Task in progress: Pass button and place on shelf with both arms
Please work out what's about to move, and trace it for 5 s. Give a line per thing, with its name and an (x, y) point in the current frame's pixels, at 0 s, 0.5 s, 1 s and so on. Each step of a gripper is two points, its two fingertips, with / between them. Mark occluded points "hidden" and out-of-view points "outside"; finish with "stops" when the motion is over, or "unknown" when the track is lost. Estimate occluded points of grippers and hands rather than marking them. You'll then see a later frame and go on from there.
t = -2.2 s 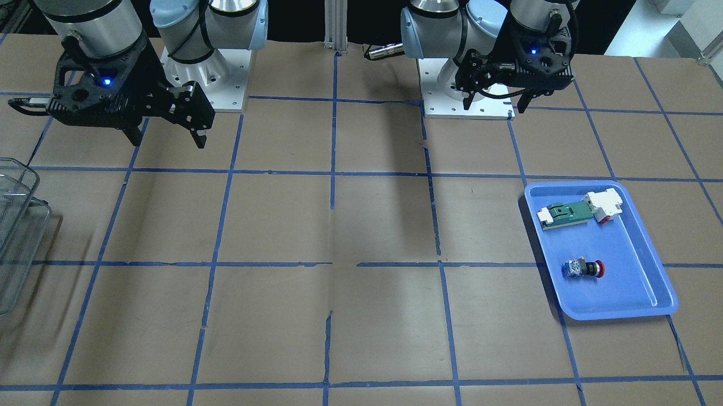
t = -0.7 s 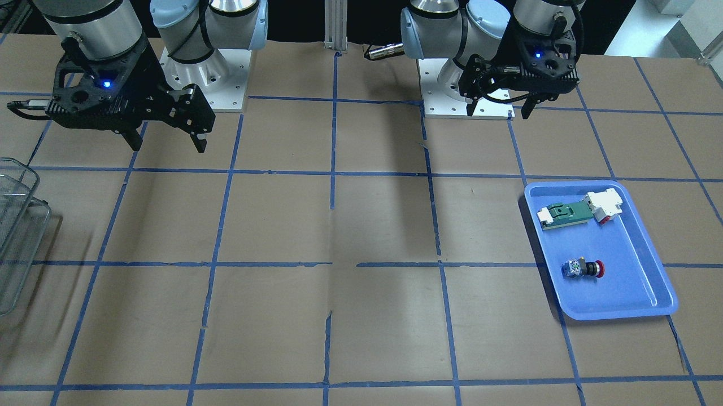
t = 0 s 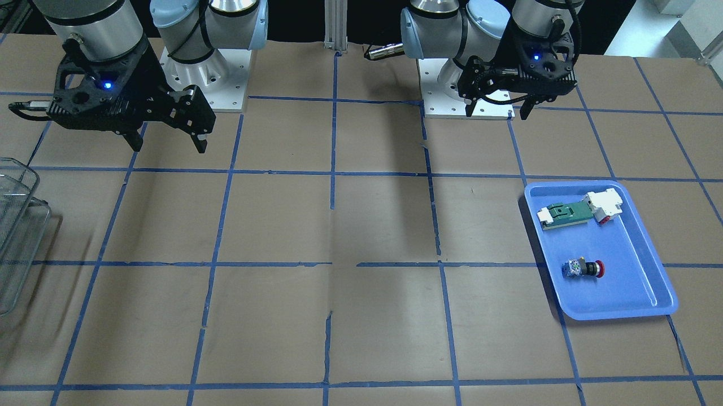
robot's left gripper: (519, 117)/(469, 114) (518, 118)/(469, 115) (548, 137)/(502, 140) (625, 163)/(595, 182) (666, 187)/(653, 216) (658, 215)/(659, 248) (634, 235)/(643, 270) (618, 248)/(634, 284) (601, 250)/(617, 286) (591, 253)/(606, 288) (588, 253)/(602, 289)

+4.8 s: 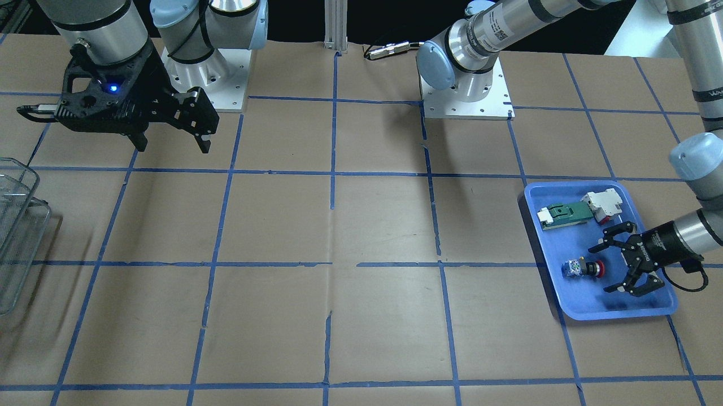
red-capped push button: (584, 268) (584, 268) (585, 265) (555, 259) (519, 253) (429, 230) (342, 198) (303, 174) (290, 158) (277, 142) (275, 138)
robot's left gripper: (589, 253)/(603, 289) (587, 256)/(599, 287) (587, 261)/(593, 277) (597, 259)/(604, 276) (549, 256)/(557, 276) (434, 228)/(438, 249) (350, 191)/(353, 212) (309, 168)/(311, 189) (298, 147)/(300, 169) (293, 140)/(295, 161) (291, 134)/(294, 156)
robot's right gripper: (204, 148)/(146, 146) (201, 146)/(142, 144) (202, 138)/(144, 136) (226, 145)/(169, 154) (233, 132)/(176, 160) (238, 117)/(196, 160) (232, 115)/(216, 161) (243, 117)/(233, 165) (246, 118)/(236, 167) (252, 117)/(239, 166) (258, 115)/(244, 165)

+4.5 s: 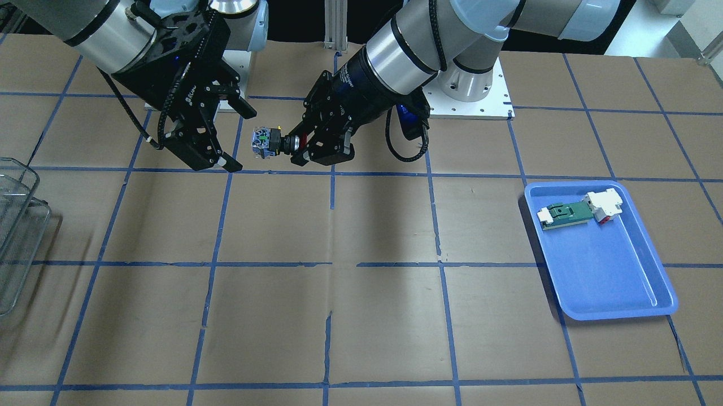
red-capped push button: (277, 142) (275, 138) (274, 135) (273, 132) (273, 131) (246, 143) (217, 157) (193, 168) hidden hidden hidden
robot's left gripper: (293, 140)/(295, 161) (291, 135)/(294, 156) (291, 131)/(293, 153) (289, 130)/(292, 151) (289, 129)/(291, 151) (290, 124)/(294, 155) (301, 119)/(306, 165) (394, 171)/(395, 210) (492, 171)/(476, 204) (546, 155)/(509, 174) (573, 129)/(525, 145)
robot's right gripper: (252, 117)/(238, 166) (258, 115)/(244, 165) (268, 111)/(255, 161) (273, 109)/(260, 157) (275, 126)/(270, 148) (275, 126)/(270, 148) (264, 132)/(259, 154) (166, 168)/(156, 190) (17, 204)/(3, 224) outside outside

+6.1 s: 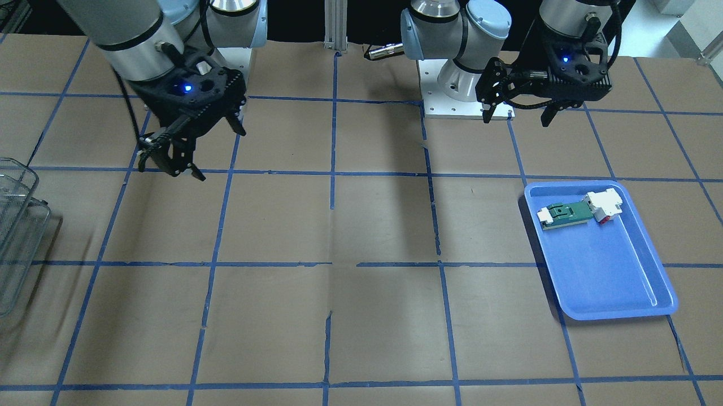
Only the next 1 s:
robot's right gripper: (237, 134)/(199, 175) (224, 127)/(165, 143) (200, 136)/(138, 146)

